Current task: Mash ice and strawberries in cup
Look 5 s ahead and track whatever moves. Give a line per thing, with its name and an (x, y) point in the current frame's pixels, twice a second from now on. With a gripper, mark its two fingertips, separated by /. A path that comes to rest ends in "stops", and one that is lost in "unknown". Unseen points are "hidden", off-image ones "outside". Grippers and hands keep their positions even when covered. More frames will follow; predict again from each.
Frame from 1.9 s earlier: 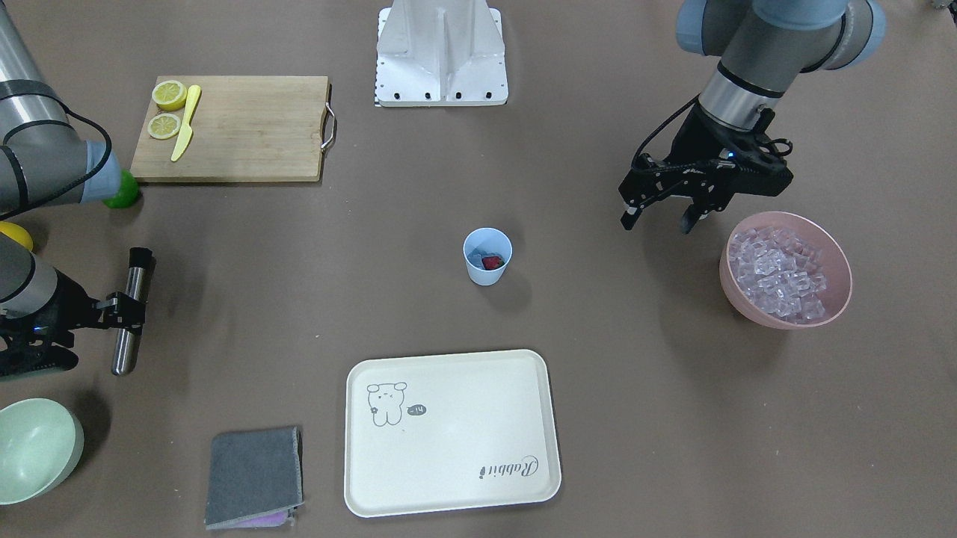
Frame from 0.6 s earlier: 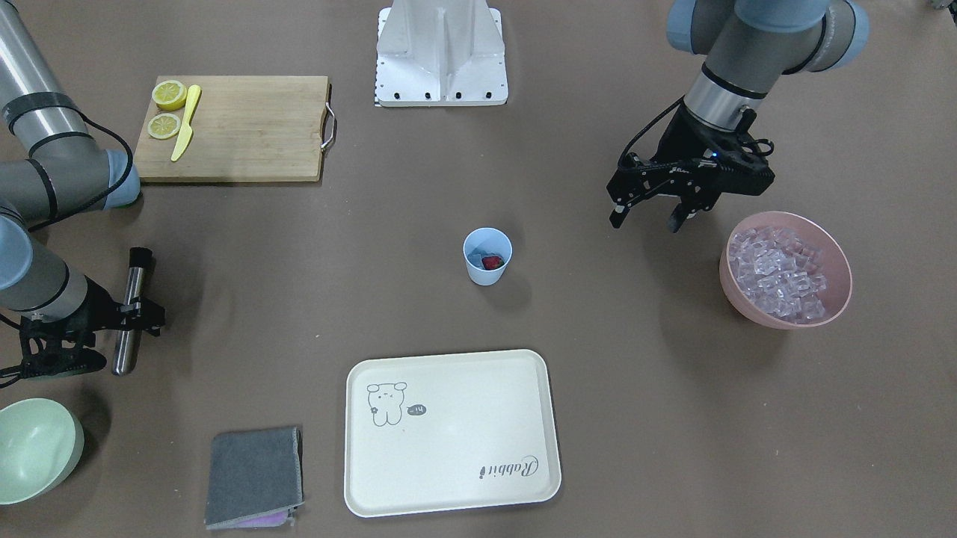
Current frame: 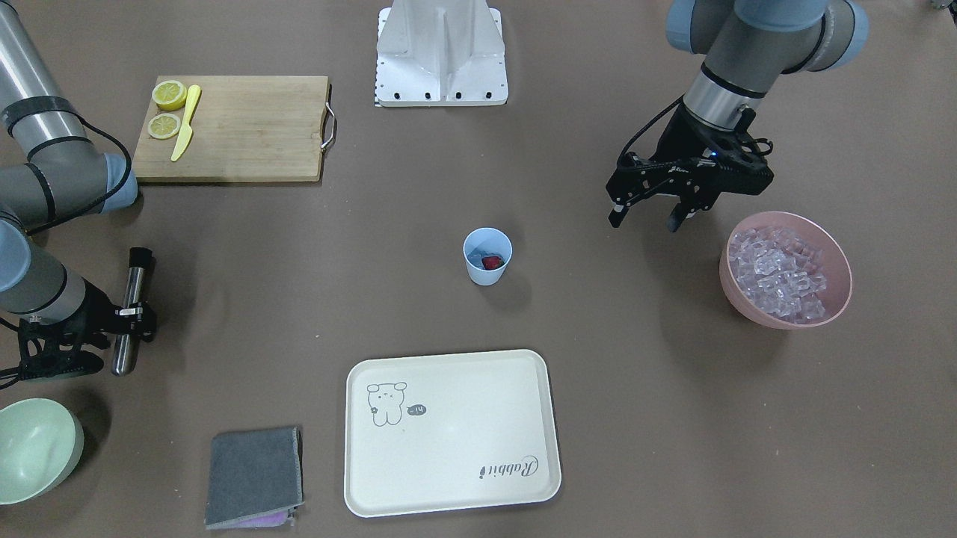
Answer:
steel muddler with black tip: (132, 311) (134, 310) (174, 287) (215, 265) (264, 241) (368, 213) (453, 197) (470, 223) (481, 231) (489, 223) (495, 218)
robot's left gripper: (667, 229)/(614, 224) (665, 230)/(613, 225) (671, 230)/(618, 226) (680, 233)/(626, 232) (727, 237)/(675, 243) (825, 229)/(779, 248) (869, 217)/(827, 243) (871, 217)/(831, 244) (871, 222)/(831, 250) stops
robot's right gripper: (148, 336)/(98, 343) (133, 345)/(114, 348) (137, 348)/(116, 353) (165, 312)/(143, 322) (288, 277)/(267, 290) (428, 224)/(410, 240) (473, 194)/(456, 211) (483, 240)/(466, 254) (497, 236)/(479, 250) (499, 230)/(481, 243) (513, 209)/(497, 221)

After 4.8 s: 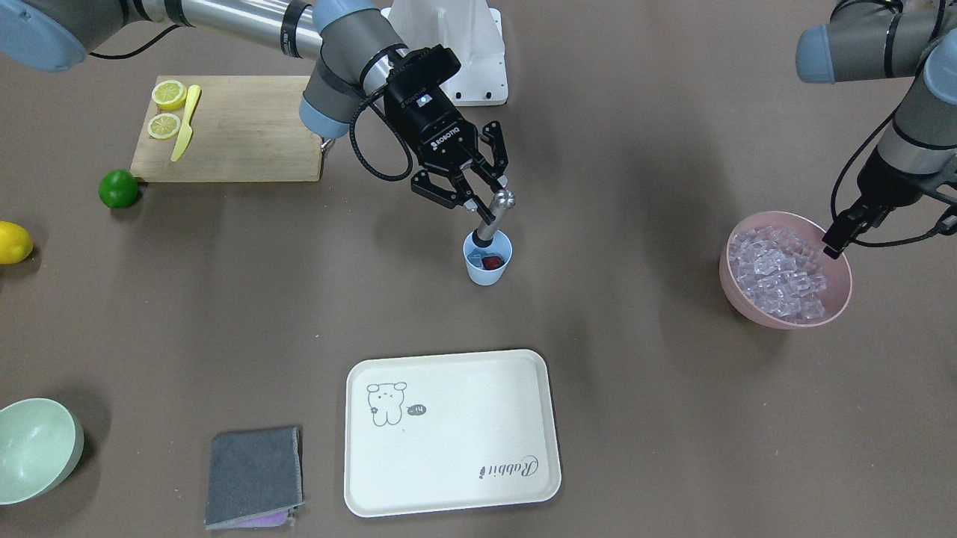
steel muddler with black tip: (493, 218) (498, 216) (503, 215) (504, 218) (501, 227) (498, 236) (497, 239) (497, 242) (505, 234) (515, 224) (508, 230)
robot's right gripper: (510, 214)/(493, 226) (519, 205)/(503, 218) (522, 209)/(505, 221) (528, 210)/(512, 222) (524, 220)/(507, 232) (518, 233)/(501, 244) (516, 239)/(500, 250) (517, 240)/(502, 251) (536, 220)/(519, 232) (536, 215)/(518, 228) (528, 227)/(510, 239)

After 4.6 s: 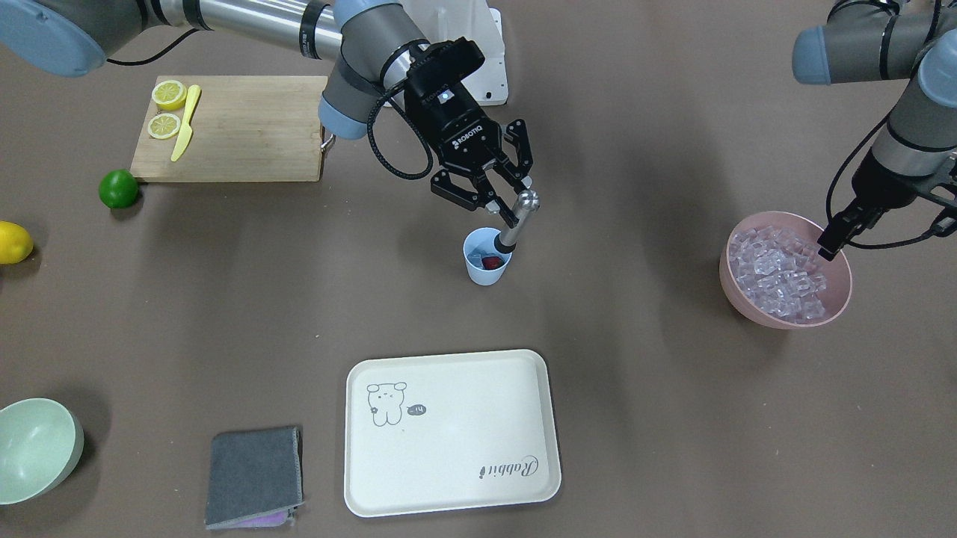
steel muddler with black tip: (516, 223) (508, 231) (499, 239) (491, 248) (503, 237) (511, 227) (377, 260) (242, 294) (122, 316) (54, 309) (75, 297)
robot's left gripper: (863, 227)/(825, 255) (861, 230)/(823, 258) (860, 230)/(822, 259) (860, 230)/(822, 259) (860, 233)/(822, 261) (859, 233)/(821, 261) (852, 229)/(813, 255) (794, 234)/(746, 249) (742, 249)/(688, 255) (731, 254)/(674, 257) (730, 255)/(673, 257)
robot's right gripper: (535, 216)/(517, 229) (527, 228)/(509, 239) (518, 235)/(502, 246) (509, 248)/(493, 258) (512, 248)/(496, 258) (536, 222)/(517, 235) (497, 238)/(474, 251) (271, 337)/(246, 346) (111, 351)/(86, 355) (49, 344)/(27, 347) (72, 321)/(52, 323)

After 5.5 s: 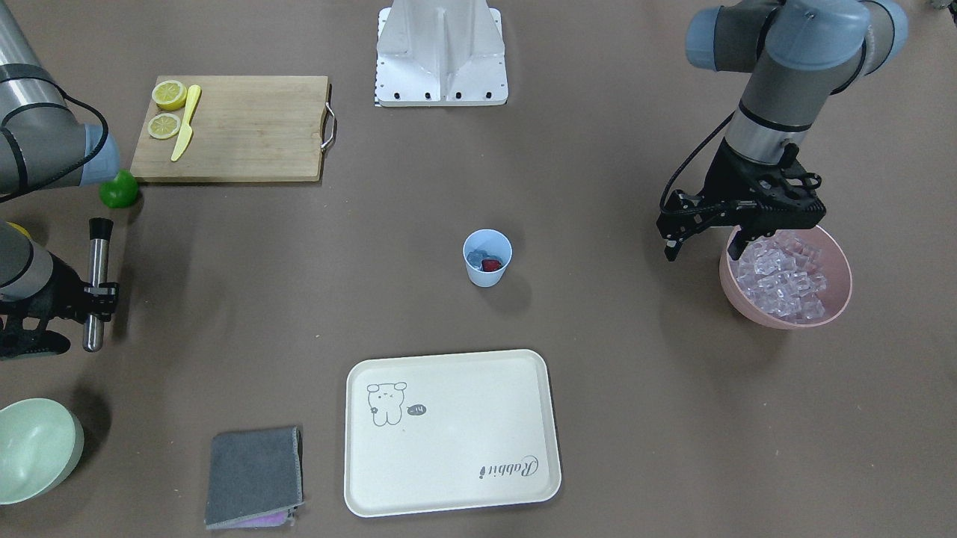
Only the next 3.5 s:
steel muddler with black tip: (97, 284) (113, 290) (127, 296) stops
robot's left gripper: (729, 257)/(671, 257) (729, 257)/(670, 257) (728, 256)/(670, 256) (763, 253)/(699, 248) (875, 253)/(803, 250) outside/(937, 260) outside outside
robot's right gripper: (103, 315)/(84, 317) (109, 318)/(90, 320) (122, 318)/(68, 321) (46, 311)/outside outside outside outside outside

